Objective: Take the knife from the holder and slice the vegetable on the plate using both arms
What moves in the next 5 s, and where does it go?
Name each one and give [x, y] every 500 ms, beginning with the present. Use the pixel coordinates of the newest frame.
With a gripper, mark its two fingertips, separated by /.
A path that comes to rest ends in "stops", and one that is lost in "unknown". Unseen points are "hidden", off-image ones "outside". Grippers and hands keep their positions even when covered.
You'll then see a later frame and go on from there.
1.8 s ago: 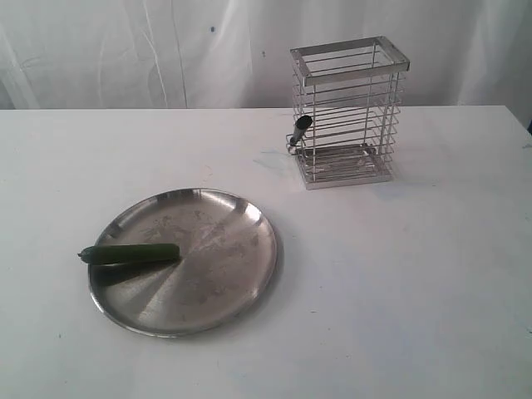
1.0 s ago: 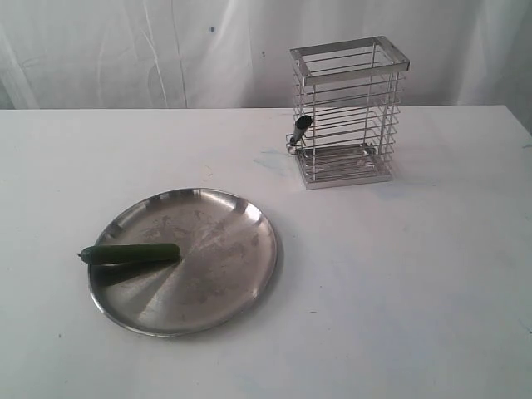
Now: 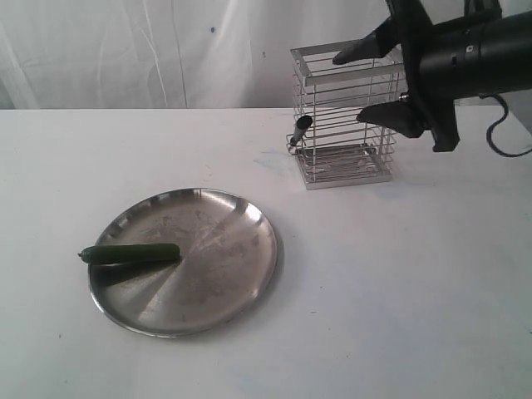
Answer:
black knife: [298, 136] [298, 136] [297, 136] [297, 136] [294, 136] [286, 136] [279, 136] [287, 158] [324, 150] [314, 166] [266, 169]
wire knife holder: [346, 113] [346, 113] [346, 113] [345, 112] [339, 116] [325, 125] [310, 134] [305, 135] stops
robot's right gripper: [337, 56]/[360, 109] [316, 97]/[336, 141] [298, 95]/[317, 135] [285, 109]/[303, 147] [281, 123]/[291, 143] [278, 131]/[285, 142] [279, 140]/[286, 151] [289, 166]/[298, 174] [340, 176]/[353, 182] [358, 215]/[373, 218] [283, 224]/[300, 223]

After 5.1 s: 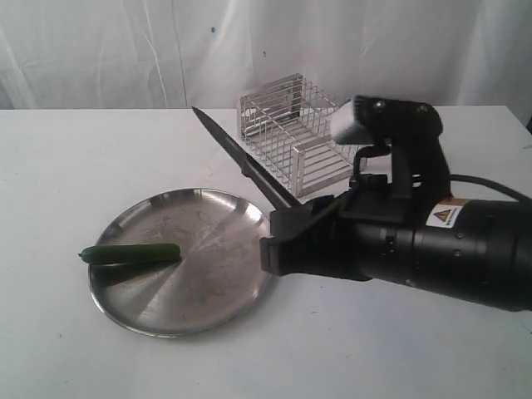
black knife: [249, 164] [237, 160] [244, 156] [228, 262] [201, 260] [191, 260] [191, 260] [192, 261] [191, 261] [188, 259] [180, 249]
robot's left gripper: outside outside outside outside outside outside outside outside outside outside [94, 235]/[113, 290]
robot's right gripper: [272, 225]/[289, 221] [270, 220]/[285, 212] [280, 213]/[295, 204] [250, 311]/[266, 303] [214, 319]/[231, 317] [200, 313]/[217, 314] [197, 310]/[214, 311] [199, 310]/[215, 311] [199, 311]/[216, 311] [199, 311]/[216, 311] [188, 296]/[204, 296]

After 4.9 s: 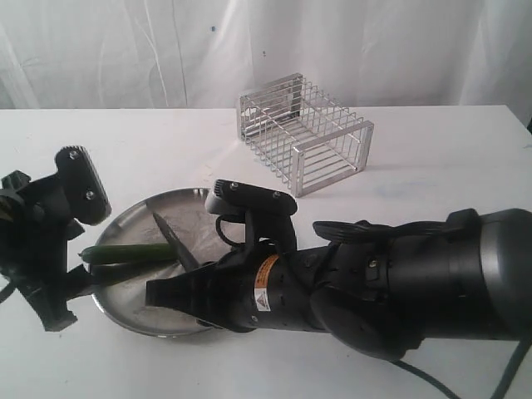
black knife: [180, 249] [180, 247] [202, 240] [222, 235] [233, 236] [235, 238] [230, 239] [221, 239] [215, 239] [212, 240] [209, 240]
green cucumber: [130, 254] [130, 254] [133, 256] [151, 256] [162, 252] [161, 243] [159, 239] [155, 241] [152, 244] [150, 246] [148, 248]
robot's left gripper: [81, 233]/[104, 289] [125, 218]/[141, 267] [131, 246]/[141, 281] [148, 245]/[155, 268] [165, 242]/[175, 264] [162, 234]/[177, 267] [159, 215]/[176, 249] [159, 196]/[177, 231] [160, 194]/[179, 228] [160, 193]/[180, 228] [150, 182]/[173, 213]
robot's right gripper: [188, 298]/[205, 298] [188, 295]/[205, 295] [207, 283]/[223, 284] [221, 277]/[237, 278] [244, 282]/[260, 282] [249, 283]/[265, 281] [238, 265]/[253, 260] [235, 279]/[249, 273] [229, 270]/[243, 264] [225, 281]/[239, 275] [226, 282]/[240, 275]

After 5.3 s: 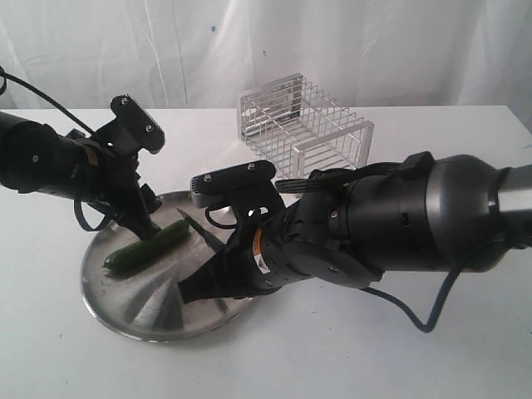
robot's left gripper: [140, 180]/[165, 209] [140, 179]/[166, 208] [140, 178]/[168, 204] [163, 199]/[166, 200] [165, 200]/[168, 201] [147, 193]/[150, 193] [125, 143]/[128, 143] [175, 218]/[177, 220] outside [145, 111]/[146, 108] [152, 125]/[153, 123]
robot's right gripper: [225, 279]/[240, 273] [221, 283]/[235, 277] [222, 288]/[237, 281] [222, 288]/[237, 281] [222, 288]/[237, 281] [225, 289]/[239, 283] [229, 292]/[244, 285] [229, 291]/[243, 285] [229, 292]/[243, 285] [228, 292]/[243, 285] [221, 285]/[236, 279]

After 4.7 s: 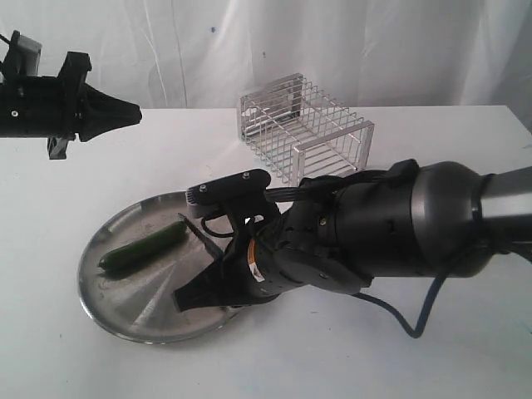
black knife: [208, 244] [198, 244] [190, 244] [186, 248] [187, 254] [187, 254] [187, 254] [187, 254] [188, 256] [189, 257] [191, 261]
green cucumber: [143, 248] [135, 254] [130, 258] [130, 258] [130, 258] [130, 258] [130, 258] stops
robot's left gripper: [145, 117]/[146, 115] [152, 123]/[153, 121] [152, 122]/[153, 120] [152, 122]/[153, 120] [169, 138]/[170, 136] [182, 185]/[183, 183] [155, 212]/[157, 210] [144, 212]/[146, 210] [164, 226]/[166, 224] [168, 237]/[169, 236] [169, 235]/[171, 234]
robot's right gripper: [224, 287]/[238, 281] [209, 288]/[224, 281] [211, 285]/[226, 277] [200, 292]/[215, 284] [204, 297]/[219, 289] [204, 298]/[218, 289] [204, 298]/[218, 289] [204, 298]/[218, 289] [204, 298]/[218, 289] [206, 299]/[220, 290] [207, 300]/[222, 291]

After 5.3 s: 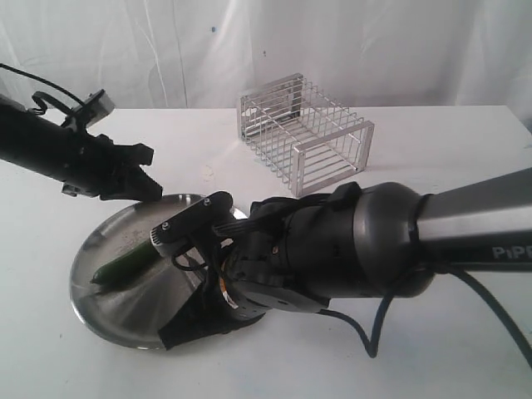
robot's left gripper: [162, 198]/[164, 198] [143, 211]/[145, 211] [146, 219]/[148, 219] [145, 212]/[147, 211] [163, 220]/[165, 219] [170, 227]/[172, 226] [157, 218]/[159, 217] [142, 250]/[144, 250] [141, 270]/[144, 270] stops
robot's right gripper: [215, 311]/[229, 302] [216, 314]/[230, 305] [204, 308]/[218, 299] [210, 306]/[223, 296] [208, 306]/[221, 296] [213, 310]/[226, 301] [225, 322]/[238, 312] [219, 314]/[232, 304] [222, 320]/[235, 310] [235, 336]/[248, 325] [237, 340]/[250, 329]

